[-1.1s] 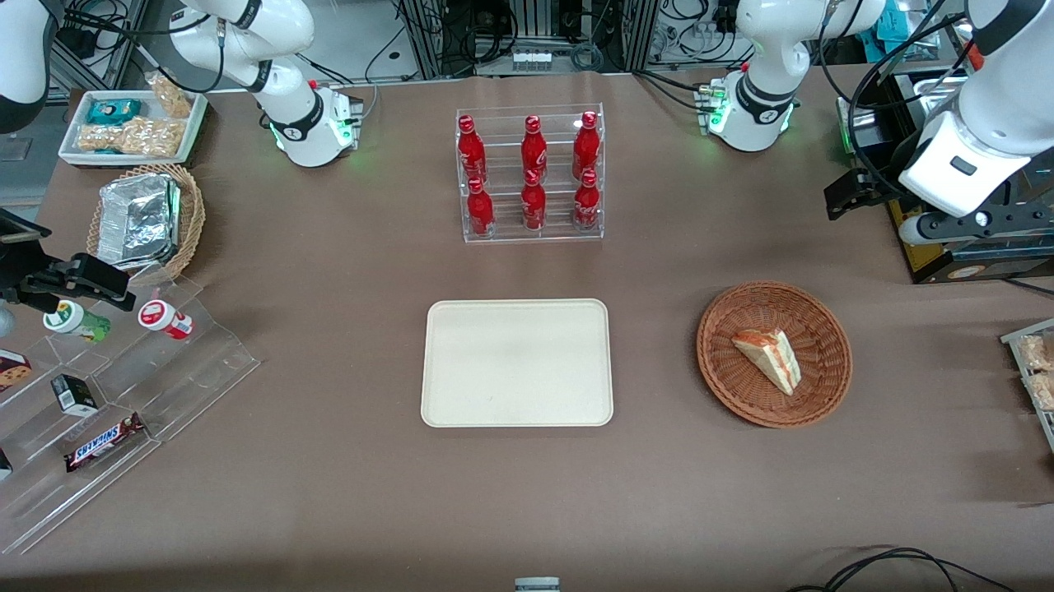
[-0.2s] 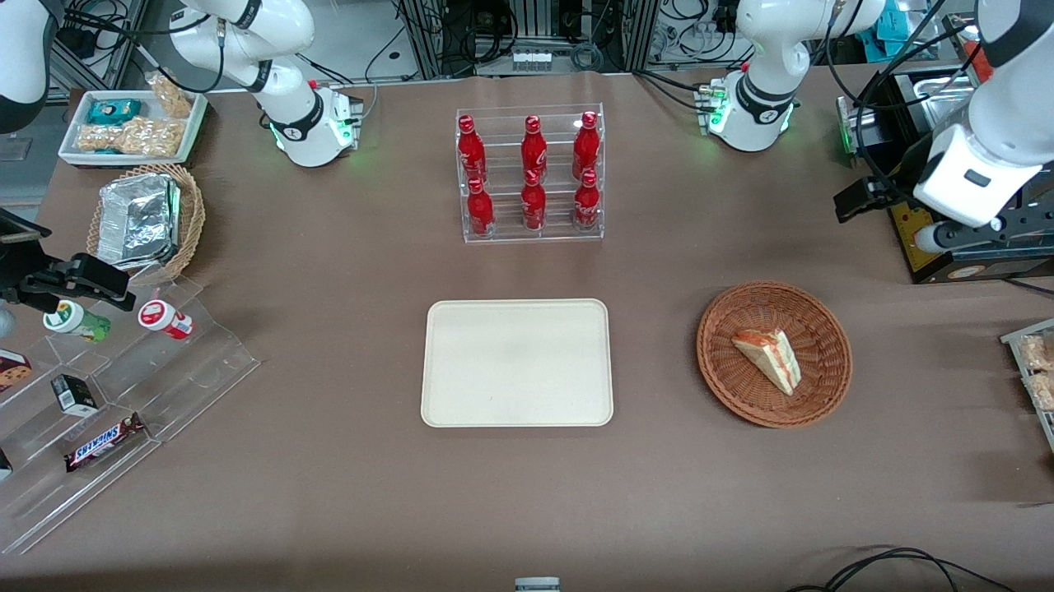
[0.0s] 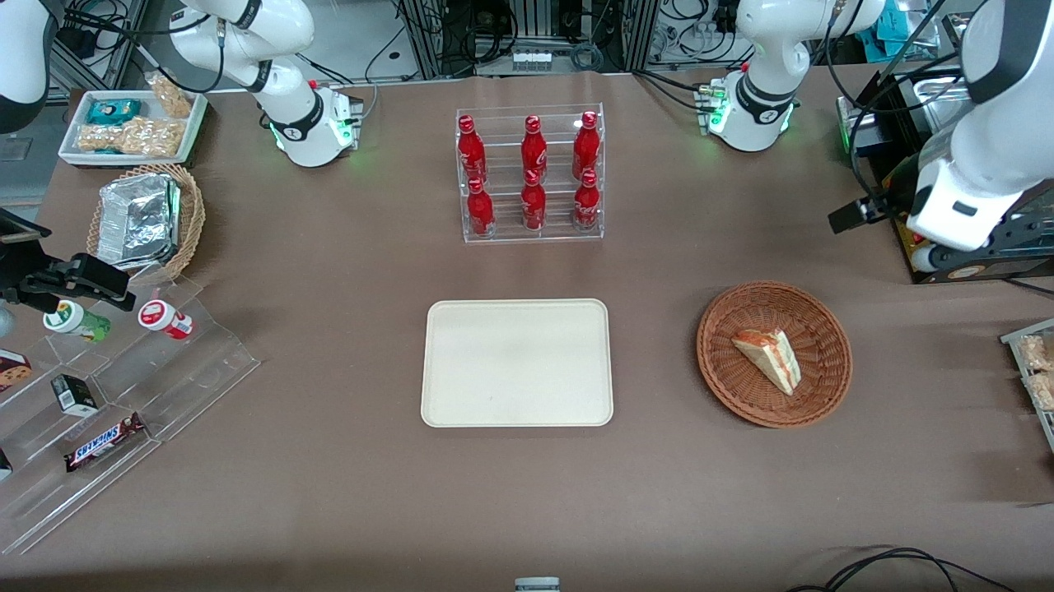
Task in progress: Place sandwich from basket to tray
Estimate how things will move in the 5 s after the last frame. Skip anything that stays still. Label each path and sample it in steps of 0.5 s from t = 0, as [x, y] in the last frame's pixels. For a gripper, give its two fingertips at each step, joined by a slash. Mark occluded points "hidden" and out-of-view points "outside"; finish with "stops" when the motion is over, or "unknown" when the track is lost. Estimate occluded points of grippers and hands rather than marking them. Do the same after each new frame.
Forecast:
triangular sandwich: [769, 357] [769, 357] [769, 357] [769, 357] [769, 358] [769, 360] [771, 360] [687, 337] [610, 332] [569, 339] [527, 346]
gripper: [837, 226]/[895, 205] [813, 289]/[857, 261] [793, 326]/[826, 294] [773, 363]/[797, 327] [764, 363]/[787, 328] [761, 357]/[776, 335] [775, 352]/[779, 346] [689, 319]/[695, 316] [560, 290]/[567, 289] [527, 316]/[540, 314] [509, 328]/[532, 326]

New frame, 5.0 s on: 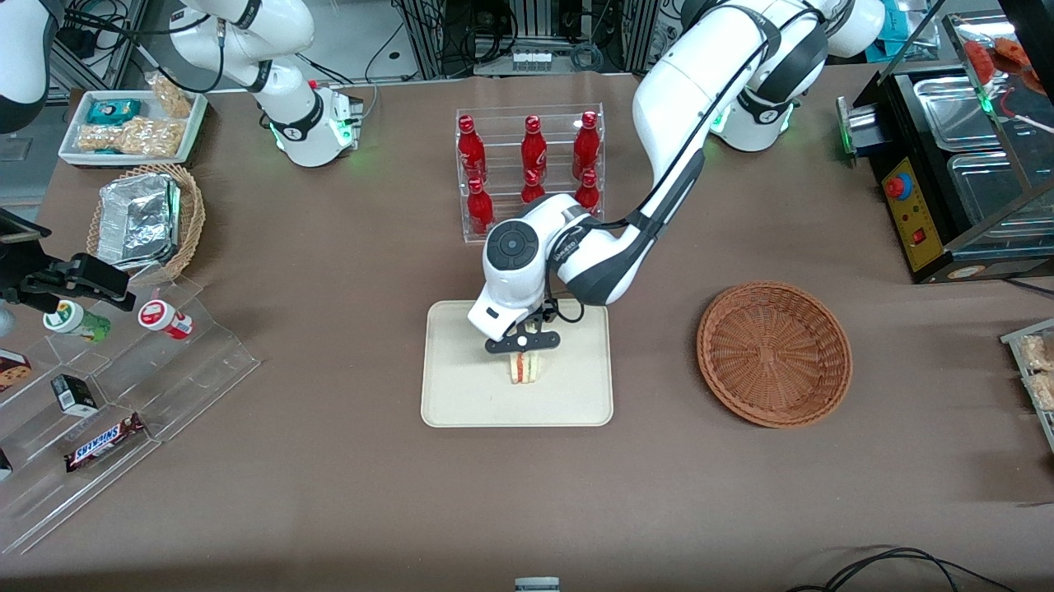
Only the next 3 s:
gripper: [508, 329]/[534, 326] [529, 321]/[579, 314] [676, 258]/[736, 252] [879, 191]/[943, 180] [886, 183]/[952, 169] [900, 181]/[969, 165] [887, 180]/[957, 167]

